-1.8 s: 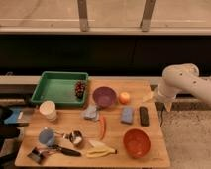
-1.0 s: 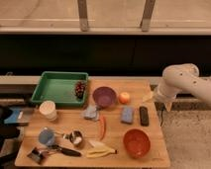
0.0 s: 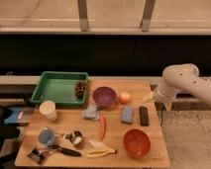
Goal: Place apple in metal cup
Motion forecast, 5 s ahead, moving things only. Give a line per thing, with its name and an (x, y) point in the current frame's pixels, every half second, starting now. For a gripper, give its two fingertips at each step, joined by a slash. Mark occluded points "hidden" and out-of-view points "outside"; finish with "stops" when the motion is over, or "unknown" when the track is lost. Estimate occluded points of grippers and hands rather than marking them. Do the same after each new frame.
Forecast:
robot's right gripper: (146, 102)/(169, 108) (146, 102)/(169, 108) (137, 100)/(159, 102) (130, 100)/(152, 99) (125, 100)/(146, 98) (121, 101)/(140, 98) (120, 101)/(139, 99) (121, 99)/(139, 97) (120, 96)/(138, 96) (120, 98)/(133, 97) (126, 98)/(128, 98)

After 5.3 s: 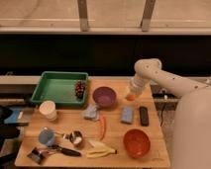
red-yellow apple: (131, 95) (131, 95) (114, 97) (109, 97) (103, 100) (88, 108) (84, 112) (80, 117) (74, 129) (72, 137) (75, 136)
robot's right gripper: (132, 95)/(133, 95) (133, 95)/(134, 95) (116, 96)/(117, 96) (112, 96)/(113, 96) (106, 99)/(107, 98) (89, 109)/(90, 108) (88, 109)/(89, 108) (82, 117)/(83, 116) (72, 131)/(73, 130) (72, 138)/(74, 136) (70, 141)/(83, 131)

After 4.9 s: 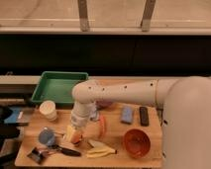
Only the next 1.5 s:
robot's right gripper: (71, 140)/(82, 132) (68, 140)/(86, 127) (69, 138)/(86, 124) (74, 128)/(93, 113)

